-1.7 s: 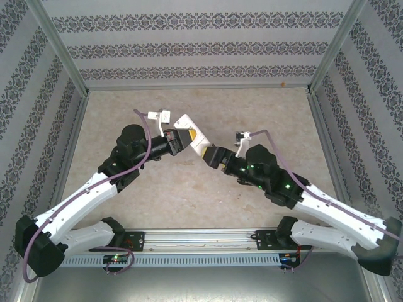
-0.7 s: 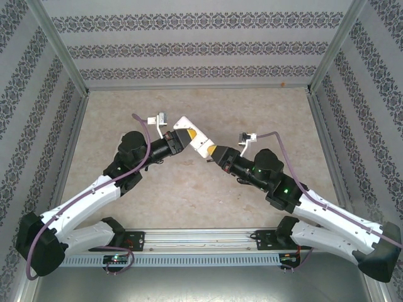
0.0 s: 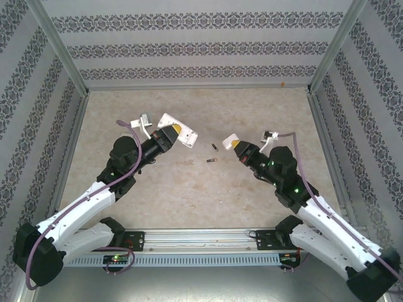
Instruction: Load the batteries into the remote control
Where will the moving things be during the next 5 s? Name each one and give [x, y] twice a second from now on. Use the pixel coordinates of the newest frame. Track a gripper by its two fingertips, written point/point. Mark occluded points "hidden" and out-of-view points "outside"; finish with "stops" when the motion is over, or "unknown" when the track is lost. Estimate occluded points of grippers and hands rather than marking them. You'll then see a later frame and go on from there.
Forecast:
white remote control: [178, 130] [178, 137] [178, 144] [179, 147] [185, 158] [192, 174] [191, 183] [190, 187] stops
white battery cover: [231, 142] [236, 152] [241, 162] hidden hidden hidden hidden hidden hidden [241, 162] hidden
robot's left gripper: [178, 127]/[179, 126] [178, 140]/[179, 139] [179, 141]/[180, 140] [181, 144]/[182, 143] [181, 144]/[182, 143] [142, 151]/[159, 150] [143, 165]/[161, 164] [147, 170]/[165, 169] [148, 170]/[166, 170] [149, 170]/[167, 170] [155, 177]/[172, 177]
robot's right gripper: [234, 144]/[234, 144] [237, 150]/[237, 150] [244, 160]/[250, 166] [187, 156]/[203, 139] [182, 159]/[187, 151] [203, 187]/[203, 178] [198, 195]/[198, 181] [206, 145]/[217, 138] [215, 145]/[223, 144] [217, 147]/[218, 147] [207, 166]/[208, 166]

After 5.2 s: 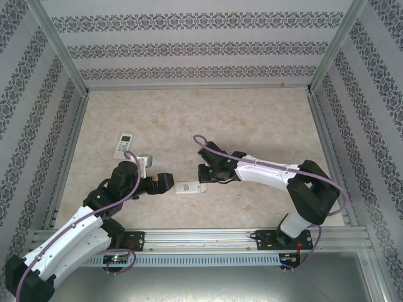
robot's left gripper: [156, 177]/[173, 177] [156, 177]/[173, 178] [156, 178]/[173, 178] [159, 184]/[175, 183] [166, 193]/[177, 192] [173, 191]/[181, 190] [173, 192]/[181, 190] [173, 192]/[181, 190] [173, 192]/[181, 190] [171, 191]/[181, 189] [160, 177]/[176, 177]
robot's right gripper: [202, 177]/[203, 177] [200, 183]/[201, 183] [201, 188]/[204, 188] [199, 187]/[204, 187] [203, 188]/[206, 188] [203, 188]/[205, 189] [201, 186]/[205, 187] [200, 188]/[204, 188] [200, 189]/[202, 189] [198, 187]/[202, 187] [210, 158]/[219, 158]

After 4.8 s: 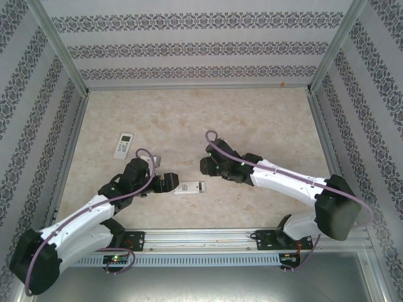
robot's left gripper: [163, 179]/[178, 179] [157, 179]/[174, 179] [157, 180]/[174, 180] [157, 180]/[174, 180] [158, 181]/[175, 181] [158, 181]/[175, 181] [158, 181]/[175, 181] [158, 181]/[175, 181] [163, 183]/[177, 181] [169, 183]/[181, 182] [171, 187]/[182, 185]
robot's right gripper: [204, 165]/[213, 165] [210, 157]/[220, 158] [211, 159]/[221, 163] [213, 159]/[217, 161] [208, 161]/[209, 161] [200, 175]/[201, 175] [200, 180]/[202, 179] [201, 182]/[206, 182] [202, 179]/[207, 179] [203, 183]/[207, 183] [202, 183]/[204, 184]

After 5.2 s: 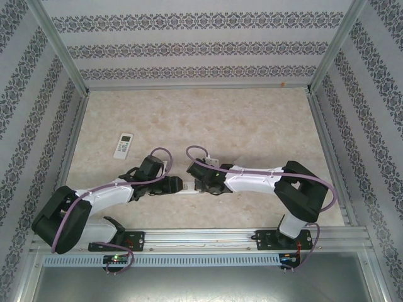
white battery cover: [241, 162] [241, 162] [241, 162] [241, 162] [241, 162] hidden hidden hidden [208, 160] [208, 160] hidden
robot's left gripper: [171, 187]/[182, 186] [172, 187]/[181, 186] [172, 187]/[182, 186] [170, 187]/[181, 185] [165, 183]/[180, 182] [160, 175]/[177, 176] [160, 176]/[177, 178] [169, 170]/[183, 180] [203, 153]/[208, 177] [213, 153]/[215, 169] [213, 151]/[215, 164]
robot's right gripper: [202, 184]/[204, 184] [202, 187]/[203, 187] [200, 190]/[205, 190] [198, 191]/[202, 191] [199, 179]/[207, 179] [236, 156]/[246, 159] [234, 158]/[239, 159] [229, 152]/[229, 153] [210, 160]/[211, 160] [206, 160]/[206, 160] [217, 153]/[223, 155]

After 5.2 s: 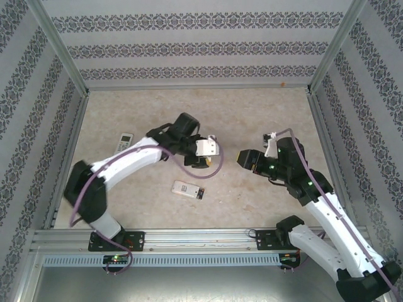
white battery cover: hidden hidden [200, 172] hidden hidden hidden hidden hidden [206, 198] hidden hidden
robot's left gripper: [209, 150]/[209, 162] [200, 166]/[197, 181] [178, 133]/[192, 152] [154, 156]/[169, 155] [152, 158]/[167, 156] [152, 160]/[167, 158] [153, 163]/[167, 160] [153, 164]/[168, 161] [154, 172]/[169, 168] stops
robot's right gripper: [237, 157]/[245, 160] [241, 166]/[251, 170] [226, 169]/[242, 161] [199, 175]/[210, 158] [198, 178]/[205, 165] [200, 176]/[206, 166] [200, 195]/[205, 183] [199, 198]/[205, 186] [197, 194]/[208, 183] [202, 202]/[213, 189] [203, 204]/[211, 194]

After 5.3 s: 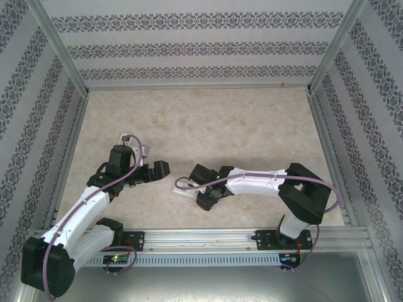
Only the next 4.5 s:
robot's left gripper: [154, 173]/[170, 169] [155, 172]/[170, 169] [155, 172]/[170, 169] [156, 173]/[171, 169] [158, 185]/[175, 181] [162, 186]/[177, 182] [164, 186]/[179, 182] [168, 189]/[181, 187] [171, 190]/[182, 189] [172, 190]/[180, 189]
robot's right gripper: [204, 203]/[211, 193] [196, 196]/[202, 186] [197, 200]/[203, 189] [198, 200]/[203, 189] [199, 198]/[204, 187] [198, 200]/[204, 188] [198, 200]/[204, 187] [199, 188]/[211, 181] [201, 190]/[214, 189] [202, 191]/[212, 192]

